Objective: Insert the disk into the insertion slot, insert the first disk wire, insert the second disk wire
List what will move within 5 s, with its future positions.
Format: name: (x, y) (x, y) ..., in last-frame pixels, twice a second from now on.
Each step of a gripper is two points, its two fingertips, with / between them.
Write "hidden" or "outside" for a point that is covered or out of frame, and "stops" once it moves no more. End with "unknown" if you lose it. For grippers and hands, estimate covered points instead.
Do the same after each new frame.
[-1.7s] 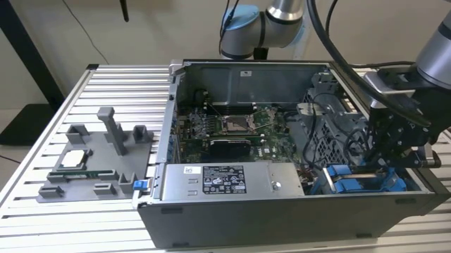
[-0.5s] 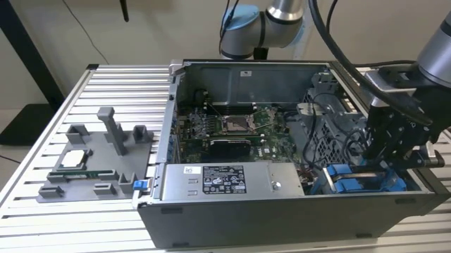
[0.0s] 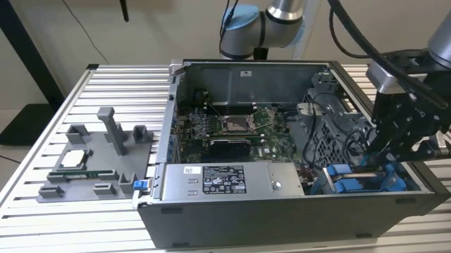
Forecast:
gripper: (369, 132)/(396, 175) (373, 126)/(402, 170) (375, 122)/(404, 165) (377, 119)/(406, 161) (379, 116)/(408, 156) (381, 112)/(410, 152) (384, 110)/(413, 148) (383, 110)/(412, 148) (382, 110)/(410, 148) (379, 111)/(407, 149) (386, 134)/(386, 134)

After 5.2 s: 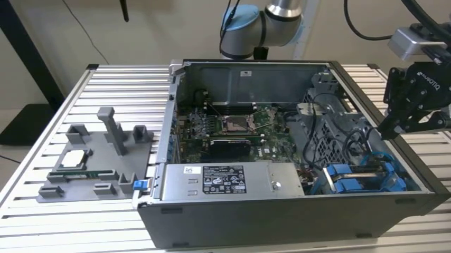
black disk cable: (354, 143) (354, 142) (354, 141) (354, 141) (354, 140) (354, 138) (354, 136) stops
gripper: (386, 134)/(386, 134) (386, 134)/(386, 134) (386, 134)/(386, 134) (386, 134)/(386, 134) (386, 132)/(386, 132) (388, 128)/(388, 128) (389, 125)/(389, 125) (388, 121)/(388, 121) (384, 120)/(384, 120) (379, 120)/(379, 120) (375, 121)/(375, 121)

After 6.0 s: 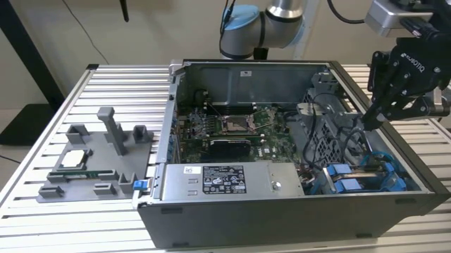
gripper: (369, 124)/(369, 124) (366, 127)/(366, 127) (362, 130)/(362, 130) (360, 134)/(360, 134) (358, 138)/(358, 138) (357, 140)/(357, 140) (357, 140)/(357, 140) (356, 142)/(356, 142) (356, 144)/(356, 144) (358, 146)/(358, 146) (360, 147)/(360, 147)

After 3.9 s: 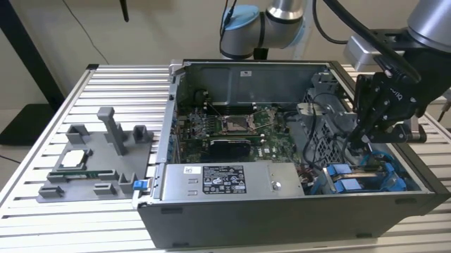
gripper: (356, 144)/(356, 144) (357, 145)/(357, 145) (359, 147)/(359, 147) (361, 150)/(361, 150) (363, 155)/(363, 155) (364, 158)/(364, 158) stops

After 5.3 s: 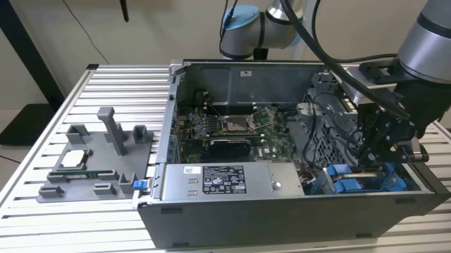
gripper: (364, 160)/(364, 160) (364, 161)/(364, 161) (364, 161)/(364, 161) (364, 162)/(364, 162) (363, 163)/(363, 163) (362, 164)/(362, 164) (356, 135)/(384, 178) (361, 127)/(391, 169) (367, 118)/(398, 161) (368, 113)/(401, 157) (370, 109)/(404, 152)

